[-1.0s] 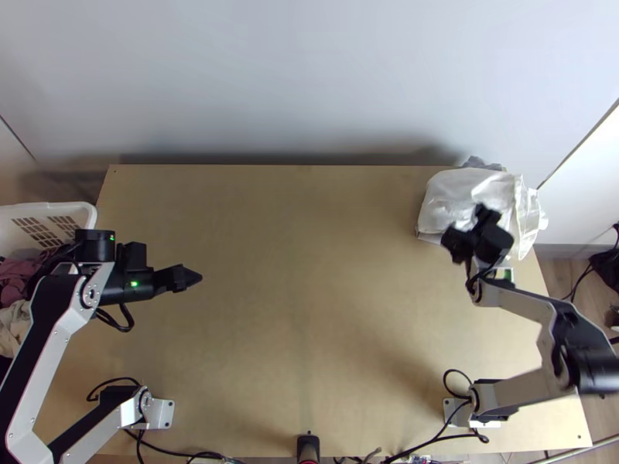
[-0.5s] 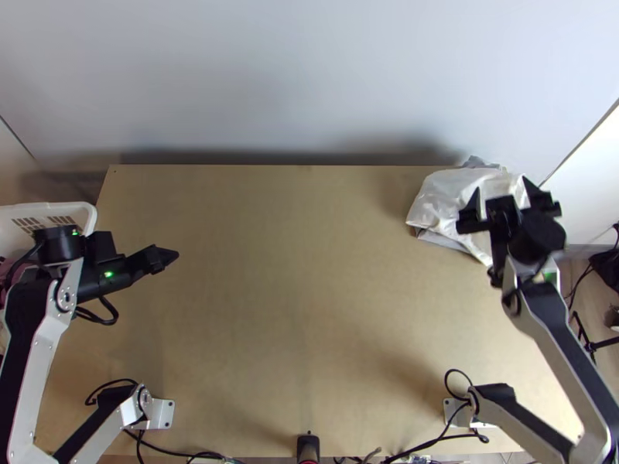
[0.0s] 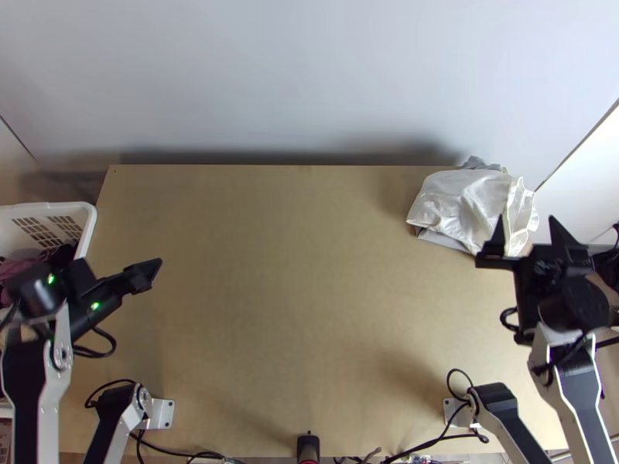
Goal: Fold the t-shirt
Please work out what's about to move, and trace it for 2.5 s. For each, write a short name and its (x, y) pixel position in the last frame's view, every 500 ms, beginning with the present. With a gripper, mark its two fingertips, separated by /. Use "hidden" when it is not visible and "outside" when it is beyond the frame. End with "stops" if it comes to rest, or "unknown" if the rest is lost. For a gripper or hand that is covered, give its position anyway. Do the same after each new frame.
robot's left gripper: (141, 272)/(164, 261) (108, 258)/(132, 250) (113, 271)/(137, 266) (128, 283)/(158, 280) (131, 288)/(161, 284) (131, 288)/(162, 285)
robot's right gripper: (497, 211)/(551, 212) (498, 239)/(543, 248) (468, 265)/(509, 266) (432, 288)/(467, 283) stops

